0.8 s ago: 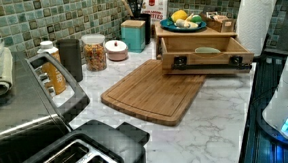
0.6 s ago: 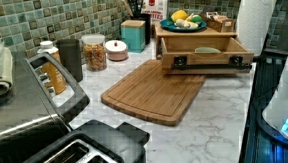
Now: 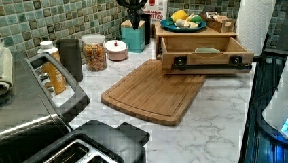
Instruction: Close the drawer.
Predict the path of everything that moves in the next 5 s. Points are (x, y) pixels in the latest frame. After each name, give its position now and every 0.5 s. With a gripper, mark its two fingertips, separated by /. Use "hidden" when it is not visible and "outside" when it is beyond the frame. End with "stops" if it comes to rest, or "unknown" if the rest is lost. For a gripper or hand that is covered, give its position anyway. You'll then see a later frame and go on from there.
black robot gripper: (135, 29)/(137, 29) (143, 44)/(145, 44) (150, 54)/(152, 54) (155, 58)/(156, 57) (164, 68)/(165, 67) (181, 76)/(181, 75) (191, 75)/(191, 73) (196, 73)/(196, 72) (201, 77)/(200, 76) (206, 77)/(206, 75) (207, 77)/(207, 75)

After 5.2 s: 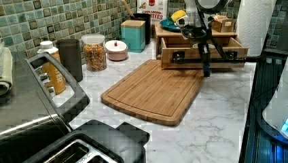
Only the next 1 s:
black robot gripper: (207, 77)/(207, 76) (213, 75)/(213, 73) (212, 70)/(212, 69)

